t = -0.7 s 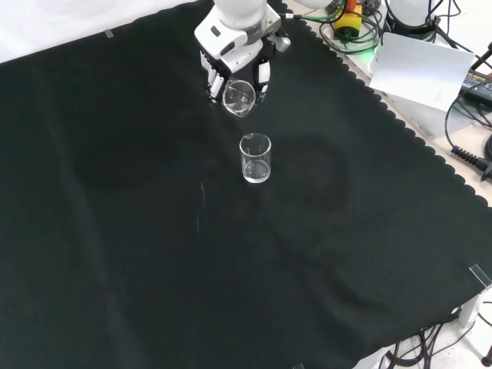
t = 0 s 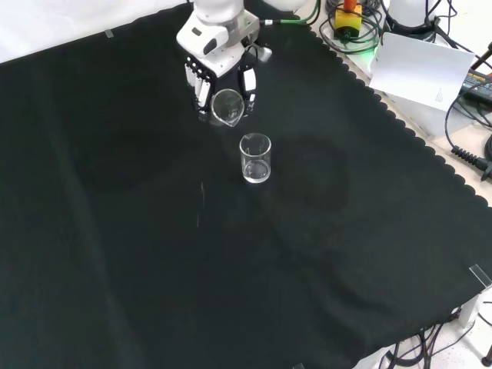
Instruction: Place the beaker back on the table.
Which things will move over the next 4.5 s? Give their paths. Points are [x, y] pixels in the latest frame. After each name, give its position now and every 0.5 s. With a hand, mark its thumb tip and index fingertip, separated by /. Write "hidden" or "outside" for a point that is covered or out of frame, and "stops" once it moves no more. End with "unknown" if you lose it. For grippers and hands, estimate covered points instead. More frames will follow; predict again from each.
clear glass beaker: [226, 108] [213, 117] [200, 126] [198, 136] [197, 142] [197, 148] [198, 151] [196, 151] stops
robot hand: [246, 114]/[204, 117] [234, 122]/[191, 125] [222, 130]/[179, 133] [219, 139]/[177, 142] [218, 145]/[177, 148] [218, 151]/[176, 153] [218, 153]/[177, 157] [216, 153]/[175, 156] [214, 150]/[167, 156] [218, 140]/[161, 149]

